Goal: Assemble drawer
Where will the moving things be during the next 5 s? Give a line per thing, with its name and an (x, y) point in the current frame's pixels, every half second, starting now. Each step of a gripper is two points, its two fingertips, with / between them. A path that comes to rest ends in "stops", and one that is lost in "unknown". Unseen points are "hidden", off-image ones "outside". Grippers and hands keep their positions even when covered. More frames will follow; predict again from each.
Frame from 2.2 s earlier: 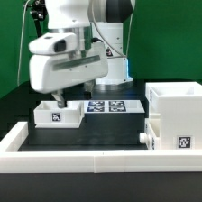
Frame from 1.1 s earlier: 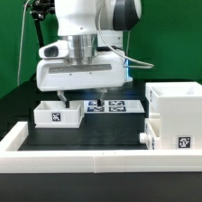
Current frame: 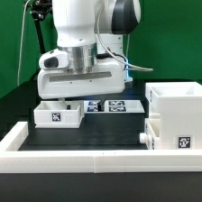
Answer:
white drawer with knob: (59, 114) (59, 114) (59, 114) (59, 114) (61, 114) (67, 110) (73, 107) (78, 107) (84, 106) (89, 106) (91, 106)
gripper: (70, 113)/(96, 111) (71, 114)/(98, 113) (69, 115)/(95, 115) (77, 115)/(87, 115) (81, 115)/(83, 115) (85, 113)/(87, 113) (92, 104)/(93, 104) (91, 106)/(92, 105) (90, 103)/(90, 102) (85, 104)/(85, 104) (83, 105)/(83, 104)

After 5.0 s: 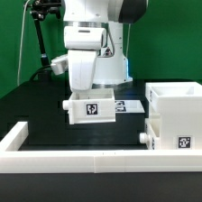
white drawer with knob: (91, 106) (102, 110) (116, 116) (123, 116) (128, 118) (130, 119) (131, 120) (128, 120) (130, 120) (133, 120) (137, 119)
gripper: (83, 105)/(83, 104) (90, 108)/(90, 107) (100, 114)/(100, 113) (107, 114)/(107, 113) (115, 116)/(114, 116) (116, 117)/(116, 116) (118, 117)/(118, 117) (116, 117)/(116, 117) (117, 117)/(117, 116) (118, 117)/(118, 116) (121, 116)/(121, 116)

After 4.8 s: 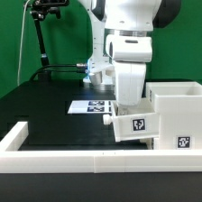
white drawer with knob: (136, 119) (137, 119) (138, 119) (138, 119) (138, 119) (138, 119) (138, 119) (140, 118) (141, 118) (151, 117) (165, 117)
gripper: (121, 116)/(121, 115) (121, 116)/(121, 116) (123, 115)/(123, 114) (121, 117)/(119, 108) (116, 95)/(114, 86) (93, 95)/(93, 85) (80, 109)/(82, 97) (85, 117)/(89, 103) (101, 119)/(103, 104) (112, 119)/(111, 105) (127, 119)/(126, 105)

